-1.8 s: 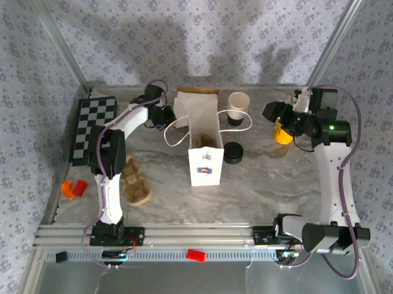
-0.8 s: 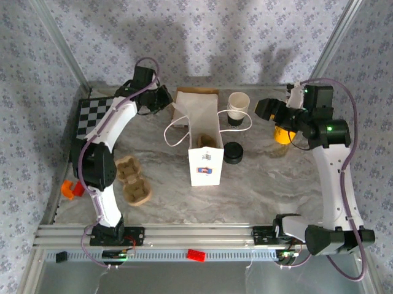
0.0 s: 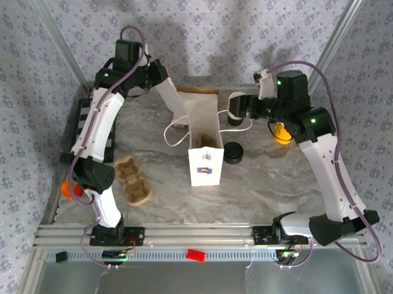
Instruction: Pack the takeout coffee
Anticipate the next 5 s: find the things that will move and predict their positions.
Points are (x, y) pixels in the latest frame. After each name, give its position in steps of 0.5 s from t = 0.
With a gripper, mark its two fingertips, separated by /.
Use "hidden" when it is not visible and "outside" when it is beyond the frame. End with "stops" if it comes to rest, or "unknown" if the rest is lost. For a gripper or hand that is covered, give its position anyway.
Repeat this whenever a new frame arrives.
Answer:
white paper napkin: (175, 100) (173, 96) (171, 93) (171, 89) (178, 103) (196, 114) (205, 117) (205, 112) (203, 99) (204, 109) (203, 116)
robot's left gripper: (166, 75)/(166, 75) (160, 65)/(160, 65) (164, 64)/(165, 64) (160, 62)/(160, 62) (137, 60)/(151, 53) (162, 99)/(178, 109) (194, 110)/(202, 125) (207, 112)/(207, 112) (198, 94)/(198, 94) (199, 103)/(200, 103) (199, 111)/(200, 111)
robot's right gripper: (230, 103)/(245, 102) (197, 100)/(213, 91) (170, 95)/(186, 80) (177, 90)/(178, 89) (183, 92)/(183, 91) (206, 97)/(206, 97) (212, 104)/(212, 104) (214, 104)/(217, 102) (234, 98)/(253, 97) (238, 103)/(257, 105) (239, 104)/(258, 106)

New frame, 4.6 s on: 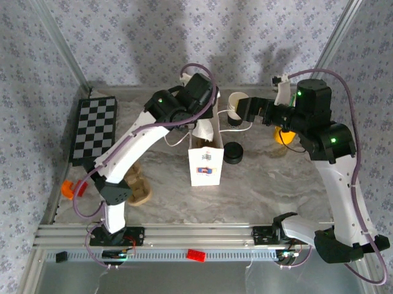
white paper napkin: (204, 111) (203, 117) (201, 122) (200, 127) (200, 127) (198, 125) stops
robot's left gripper: (200, 105)/(200, 105) (197, 113)/(202, 112) (196, 109)/(210, 108) (197, 113)/(204, 112) (193, 108)/(203, 107) (199, 118)/(207, 117) (189, 96)/(200, 95) (129, 122)/(137, 115) (154, 128)/(160, 119) (169, 124)/(174, 116) (173, 125)/(176, 119)
robot's right gripper: (237, 104)/(256, 106) (239, 104)/(258, 106) (240, 103)/(258, 105) (240, 102)/(258, 106) (241, 102)/(258, 106) (241, 102)/(259, 106) (240, 104)/(257, 108) (232, 125)/(253, 127) (244, 125)/(266, 131) (250, 122)/(271, 130) (254, 122)/(273, 131)

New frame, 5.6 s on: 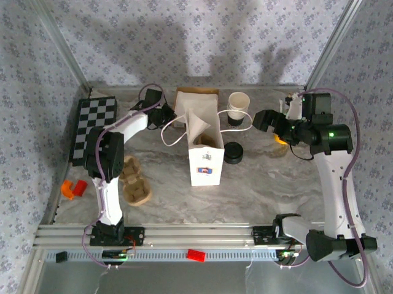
white paper napkin: (195, 110) (181, 107) (143, 77) (143, 108) (158, 97) (157, 107) (155, 118) (180, 124) (195, 126) (194, 119) (197, 102)
robot's left gripper: (174, 118)/(174, 118) (166, 85)/(166, 85) (136, 62)/(136, 61) (135, 78)/(135, 78) (146, 79)/(146, 79) (145, 78)/(145, 78) (137, 75)/(148, 71) (141, 97)/(157, 102) (183, 116)/(192, 128) (189, 118)/(189, 118) (194, 96)/(194, 96)
robot's right gripper: (255, 122)/(275, 131) (256, 111)/(275, 118) (228, 113)/(248, 107) (179, 134)/(196, 111) (168, 112)/(183, 97) (166, 112)/(173, 104) (162, 113)/(162, 112) (185, 111)/(185, 111) (196, 113)/(196, 113) (203, 109)/(209, 104) (235, 101)/(254, 100)

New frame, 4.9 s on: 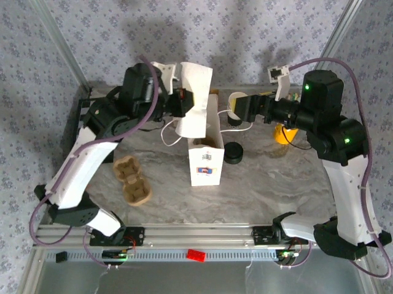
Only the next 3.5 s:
white paper napkin: (195, 100) (204, 110) (203, 125) (206, 127) (209, 130) (208, 124) stops
robot's left gripper: (191, 97)/(191, 97) (204, 106)/(204, 105) (198, 114)/(210, 113) (202, 115)/(207, 114) (203, 121)/(207, 121) (192, 104)/(203, 103) (84, 151)/(107, 139) (102, 152)/(123, 147)
robot's right gripper: (233, 101)/(251, 98) (239, 104)/(258, 106) (242, 105)/(259, 108) (243, 103)/(259, 107) (244, 102)/(260, 105) (259, 101)/(279, 108) (278, 155)/(301, 163) (266, 149)/(288, 153)

